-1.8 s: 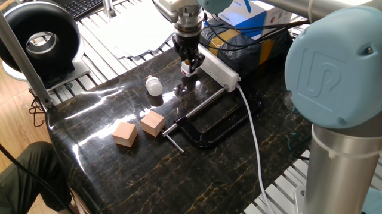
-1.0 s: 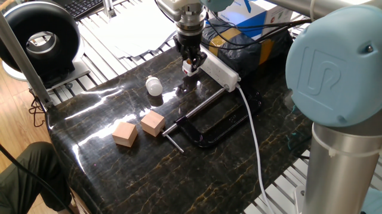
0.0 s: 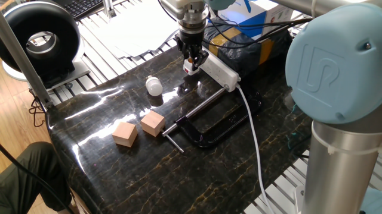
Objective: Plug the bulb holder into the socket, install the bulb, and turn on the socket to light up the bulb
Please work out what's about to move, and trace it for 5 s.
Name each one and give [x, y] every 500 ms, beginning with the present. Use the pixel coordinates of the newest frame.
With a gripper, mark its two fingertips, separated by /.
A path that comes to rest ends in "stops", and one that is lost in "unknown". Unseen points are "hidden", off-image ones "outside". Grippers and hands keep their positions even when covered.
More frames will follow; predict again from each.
gripper: [191, 65]/[191, 65] [192, 65]/[192, 65] [193, 65]/[193, 64] [195, 65]/[195, 64] [195, 64]/[195, 64] [197, 63]/[197, 63] [197, 64]/[197, 64] [197, 62]/[197, 62] [197, 62]/[196, 62] [199, 63]/[194, 59] [201, 66]/[189, 57]

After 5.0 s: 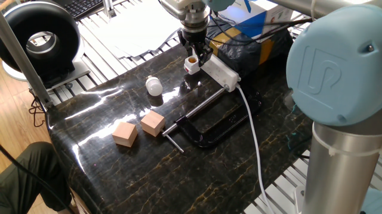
gripper: [201, 66]/[189, 57] [203, 65]/[188, 55] [205, 63]/[189, 52] [198, 63]/[185, 51] [191, 65]/[188, 57] [173, 72]/[176, 54] [152, 76]/[162, 60] [142, 74]/[156, 62] [141, 78]/[158, 67] [141, 86]/[159, 75] [139, 85]/[158, 74]

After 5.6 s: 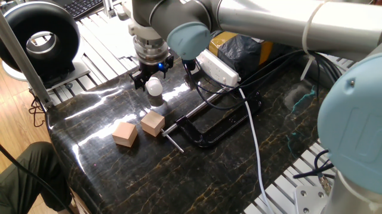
white light bulb: [153, 86] [153, 86] [154, 86] [154, 86] [155, 86] [155, 86] [159, 85] [161, 84] stops
gripper: [142, 88]/[161, 77] [143, 89]/[161, 77] [143, 90]/[161, 78] [151, 96]/[168, 83] [151, 95]/[168, 83] [148, 93]/[166, 81] [151, 92]/[168, 79] [154, 93]/[170, 81] [155, 94]/[170, 83] [157, 94]/[171, 84] [159, 95]/[170, 87]

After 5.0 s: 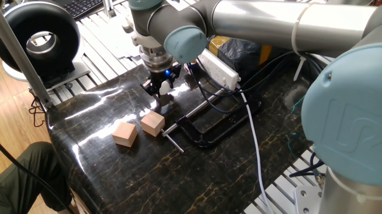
white light bulb: [164, 85] [165, 83] [172, 73] [184, 60] [191, 52] [194, 46] [192, 44] [189, 44] [192, 43] stops
gripper: [158, 95]/[170, 87] [159, 93]/[170, 86] [167, 84]/[177, 75] [186, 69]/[191, 58] [202, 56]/[204, 45] [210, 47]/[207, 36] [205, 43]/[199, 33] [201, 39]/[192, 31] [204, 37]/[194, 29] [206, 37]/[196, 30] [207, 34]/[197, 27]

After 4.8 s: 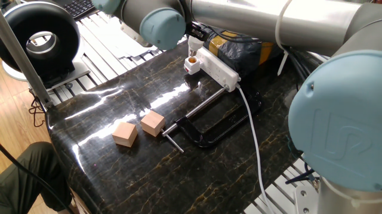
white light bulb: [195, 43] [194, 45] [193, 45] [192, 46] [192, 47] [192, 48] [192, 49] stops
gripper: [208, 35]/[197, 28] [207, 34]/[196, 27] [205, 34]/[194, 27] [204, 35]/[194, 28] [205, 37]/[195, 30] [206, 38]/[195, 31] [206, 38]/[196, 31] [207, 40]/[196, 32] stops

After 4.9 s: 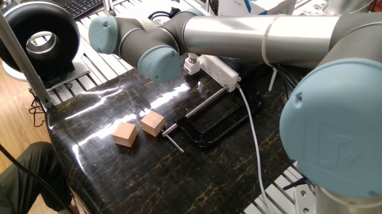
gripper: [208, 42]/[197, 35] [207, 42]/[196, 35] [207, 42]/[195, 34] [207, 42]/[195, 34] [204, 43]/[193, 35] [202, 44]/[190, 36] [200, 47]/[189, 38] [199, 49]/[188, 40] stops

